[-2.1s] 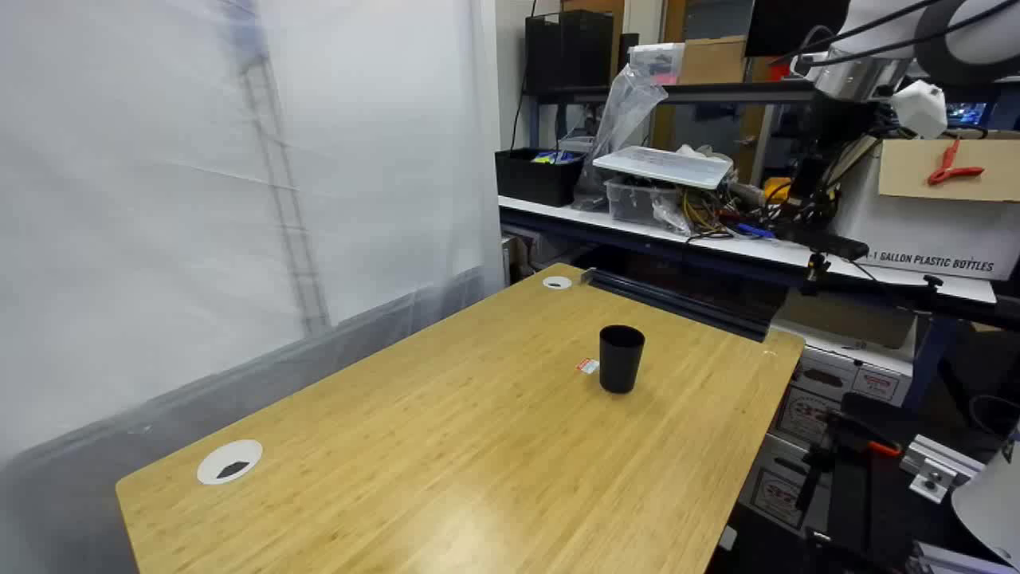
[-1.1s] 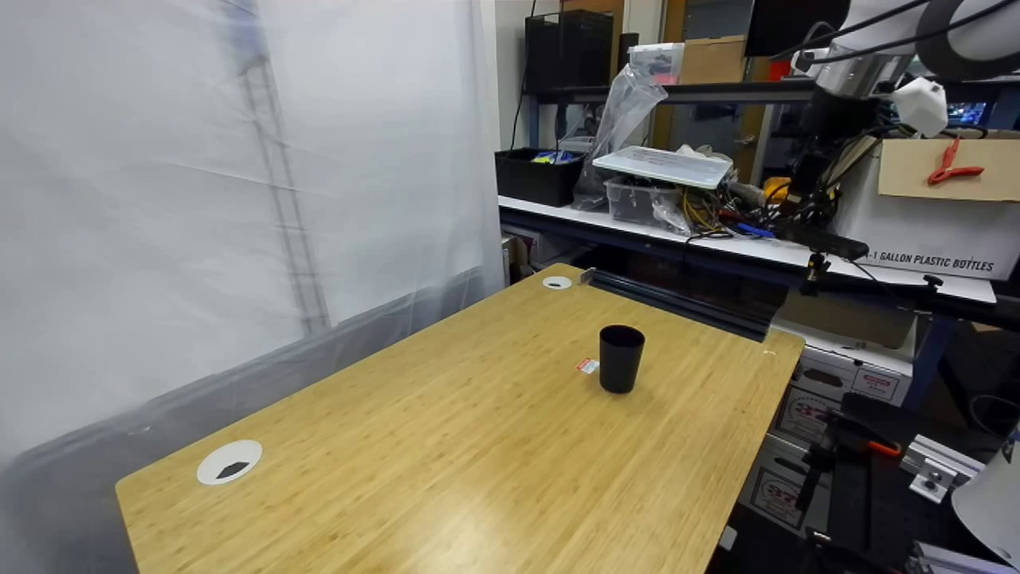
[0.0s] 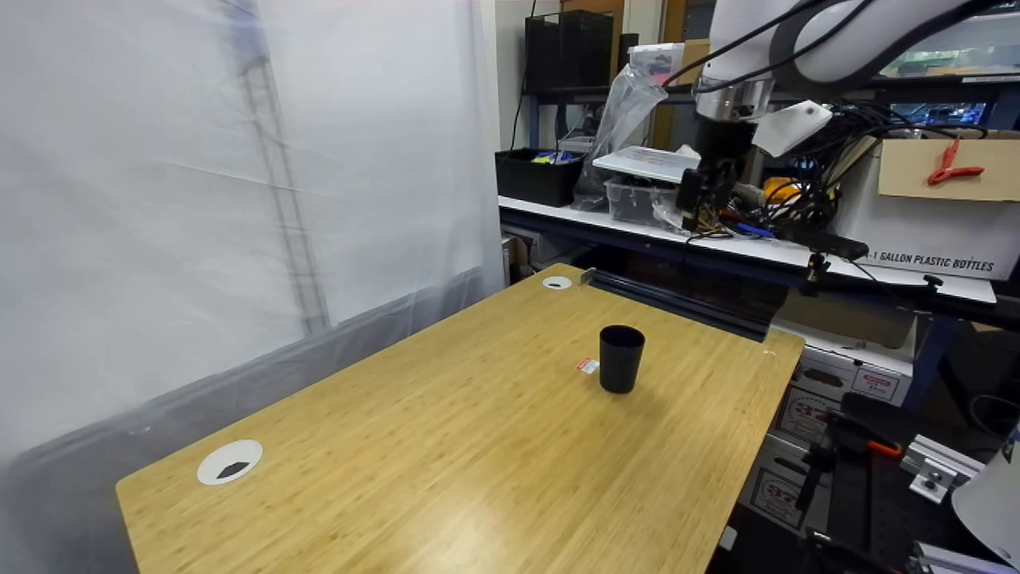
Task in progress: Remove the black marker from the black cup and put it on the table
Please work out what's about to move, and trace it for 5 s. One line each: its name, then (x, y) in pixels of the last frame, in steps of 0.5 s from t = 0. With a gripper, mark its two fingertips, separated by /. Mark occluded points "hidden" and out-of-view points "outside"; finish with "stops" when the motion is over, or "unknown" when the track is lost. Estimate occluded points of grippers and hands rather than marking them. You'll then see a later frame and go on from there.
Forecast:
gripper: (717, 207)/(689, 227) (679, 218)/(641, 233) (641, 224)/(598, 231) (641, 249)/(596, 254) (665, 287)/(618, 290) (655, 304)/(607, 303) (648, 305)/(602, 303) (646, 312)/(601, 311) (646, 312)/(601, 311) (641, 312)/(596, 311) (625, 309)/(583, 305)

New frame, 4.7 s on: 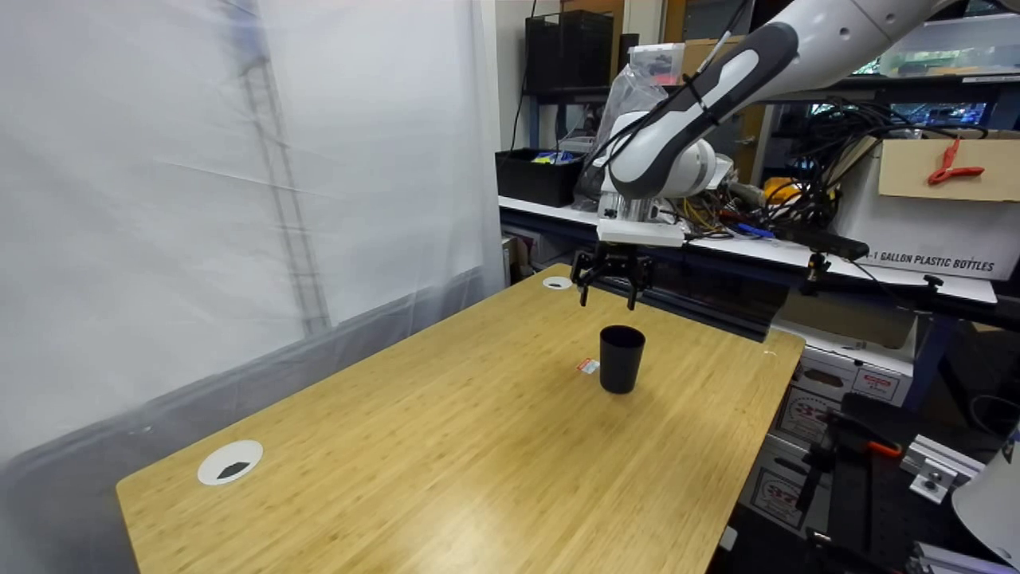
gripper: (629, 307)/(585, 304) (628, 311)/(587, 307) (636, 310)/(594, 308) (642, 324)/(600, 323) (632, 328)/(608, 328) (635, 338)/(611, 338) (637, 342)/(608, 343) (630, 345)/(614, 345) (635, 347)/(607, 348) (628, 352)/(613, 352) (623, 352)/(615, 352)

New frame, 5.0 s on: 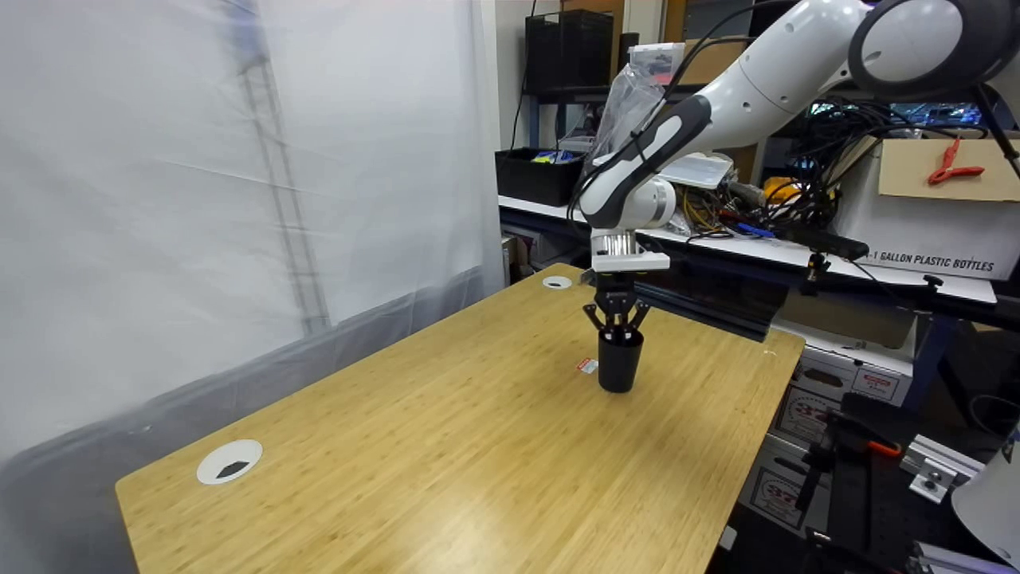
black marker: hidden hidden hidden (610, 326) (612, 309) (607, 299) (595, 304) (580, 321) (563, 345) (556, 371) (562, 391)
gripper: (623, 352)/(615, 352) (618, 341)/(610, 341) (617, 329)/(609, 329) (619, 311)/(611, 311) (623, 288)/(616, 289) (617, 282)/(610, 283) (603, 288)/(596, 290) (588, 301)/(581, 304) (571, 334)/(565, 338) (561, 357)/(555, 361) (566, 374)/(561, 379)

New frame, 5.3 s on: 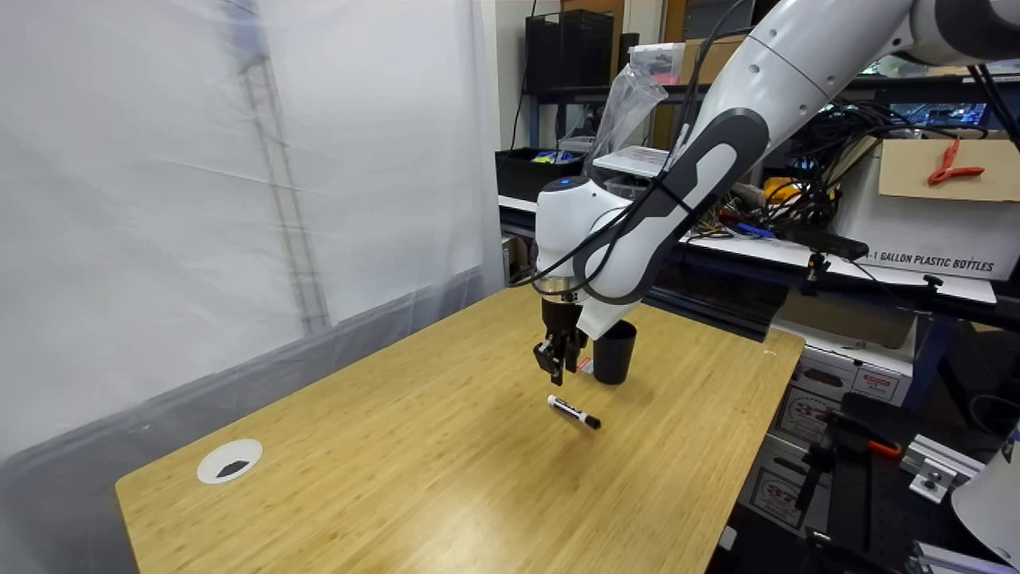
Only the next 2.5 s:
gripper: (569, 370)/(557, 382) (576, 359)/(551, 383) (580, 356)/(555, 381) stops

